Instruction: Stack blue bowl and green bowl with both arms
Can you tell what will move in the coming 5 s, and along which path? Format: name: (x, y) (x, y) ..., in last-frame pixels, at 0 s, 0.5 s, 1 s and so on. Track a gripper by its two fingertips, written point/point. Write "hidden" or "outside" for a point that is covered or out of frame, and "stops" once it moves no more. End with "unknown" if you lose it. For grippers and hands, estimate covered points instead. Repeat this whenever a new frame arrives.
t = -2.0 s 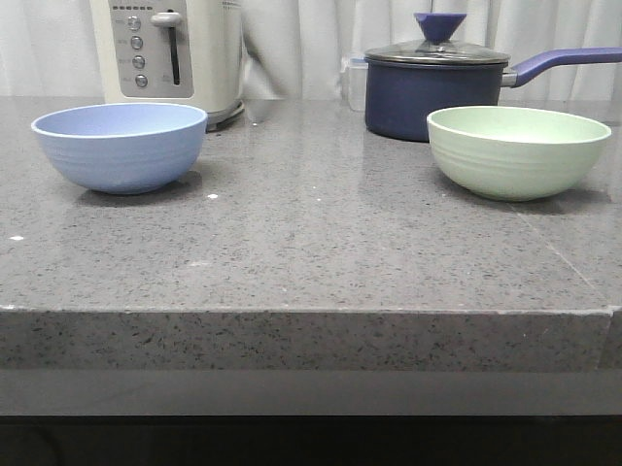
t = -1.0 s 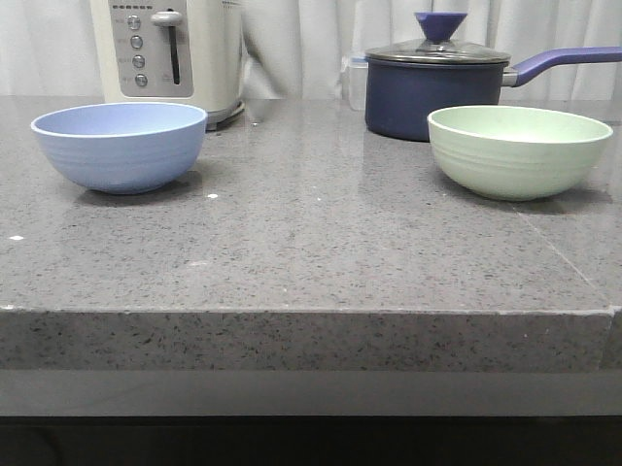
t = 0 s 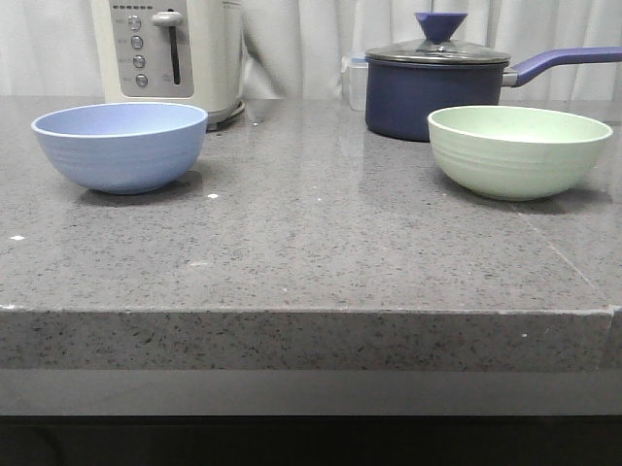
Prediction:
green bowl: (519, 152) (519, 152) (519, 152) (519, 152) (519, 152) (521, 152) (530, 137) (466, 77) (339, 125) (339, 150) (339, 159)
right gripper: outside outside outside outside (562, 136)/(617, 160) (566, 141)/(607, 160) (580, 137)/(606, 149) (515, 69)/(537, 77) (395, 116)/(413, 118) (388, 135)/(409, 137) (432, 66)/(449, 71)

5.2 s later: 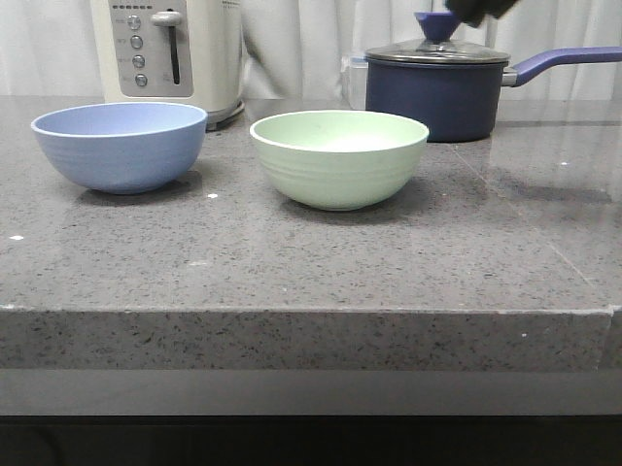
blue bowl: (120, 148) (120, 148) (120, 148) (120, 148) (120, 148) (120, 148) (120, 148) (122, 146) (125, 101) (241, 68) (342, 64)
left gripper: outside outside outside outside outside (46, 66)/(0, 83) (87, 112)/(26, 132) (93, 137)/(48, 157) (91, 101)/(58, 112) (201, 70)/(171, 79) (297, 67)/(270, 75)
right gripper: (461, 18)/(475, 25) (491, 123)/(510, 134) (459, 175)/(478, 189) (445, 177)/(464, 190) stops

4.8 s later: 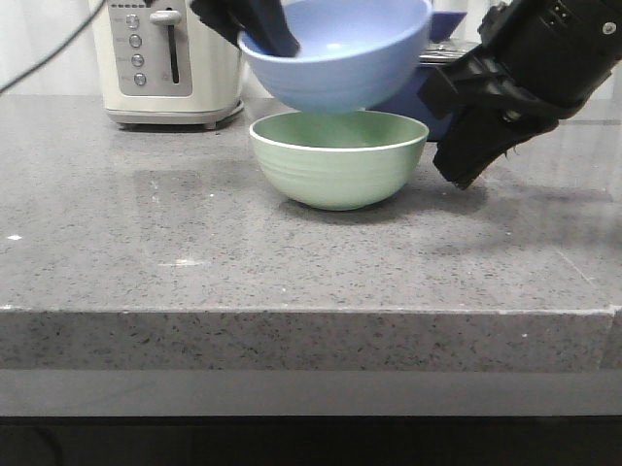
blue bowl: (336, 52) (352, 85) (344, 107) (339, 116) stops
left gripper: (292, 54)/(264, 63) (307, 89)/(280, 96) (299, 103)/(272, 106) outside outside outside outside outside outside outside outside
right gripper: (444, 176)/(463, 188) (444, 176)/(463, 188) (444, 176)/(463, 188) (444, 176)/(463, 188) (444, 176)/(463, 188) (444, 176)/(463, 188) (444, 176)/(463, 188) (448, 173)/(467, 186) (459, 167)/(479, 181) outside outside

